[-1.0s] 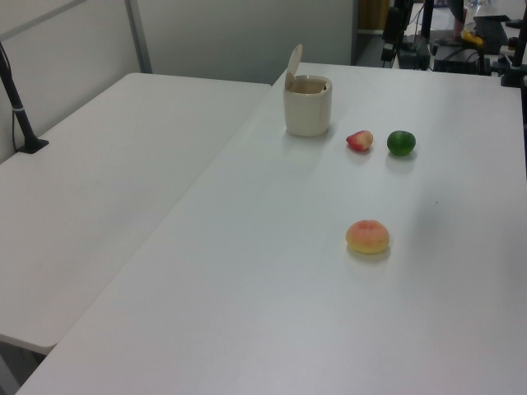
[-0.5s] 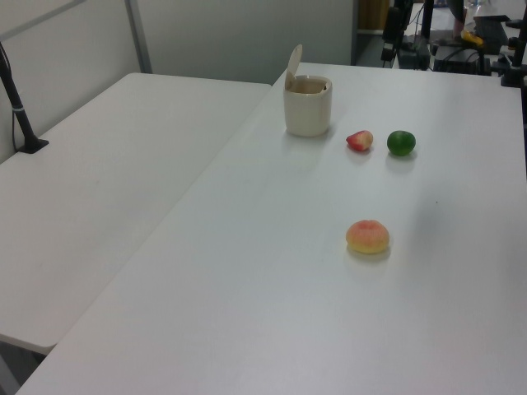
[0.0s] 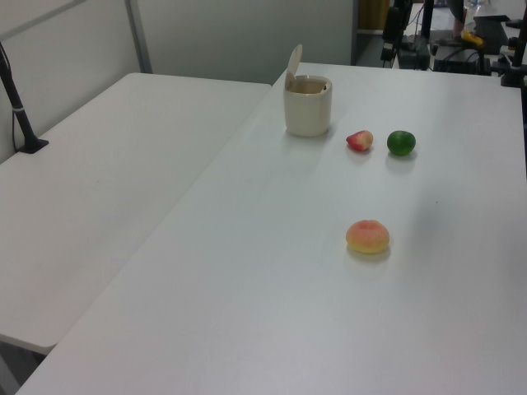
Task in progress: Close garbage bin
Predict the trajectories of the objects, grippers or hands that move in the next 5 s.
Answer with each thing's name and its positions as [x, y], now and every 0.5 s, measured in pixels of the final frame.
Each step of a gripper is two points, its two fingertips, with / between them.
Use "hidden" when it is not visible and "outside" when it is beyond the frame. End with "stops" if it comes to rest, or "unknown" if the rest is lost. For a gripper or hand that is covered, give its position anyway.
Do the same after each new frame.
cream garbage bin lid: [293, 67] [293, 67] [293, 67] [293, 67] [293, 67] [293, 67] [293, 67] [293, 67] [295, 67] [297, 68] [302, 73]
gripper: [394, 48]/[386, 60] [389, 57]/[387, 62] [386, 60]/[386, 60] [366, 54]/[366, 54] [336, 34]/[336, 34] [312, 19]/[312, 19] [295, 22]/[295, 22] [293, 37]/[292, 37] [293, 47]/[293, 48] [298, 48]/[298, 48] [309, 63]/[309, 63]

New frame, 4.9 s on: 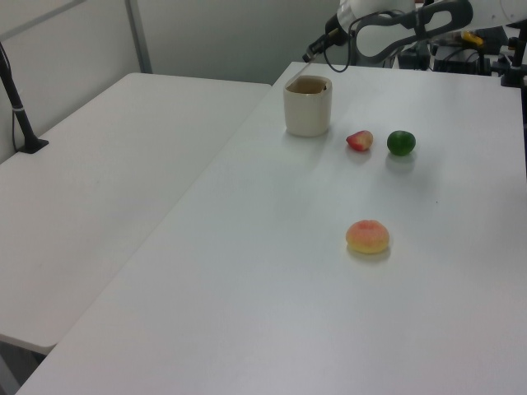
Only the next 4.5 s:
cream garbage bin lid: [301, 71] [306, 80] [308, 85] stops
gripper: [306, 60]/[306, 60] [315, 73]/[315, 73] [319, 82]/[319, 82] [319, 82]/[319, 82] [322, 60]/[321, 61] [351, 41]/[344, 46] [396, 29]/[382, 38] [414, 25]/[399, 34] [408, 46]/[394, 56] [399, 49]/[391, 62]

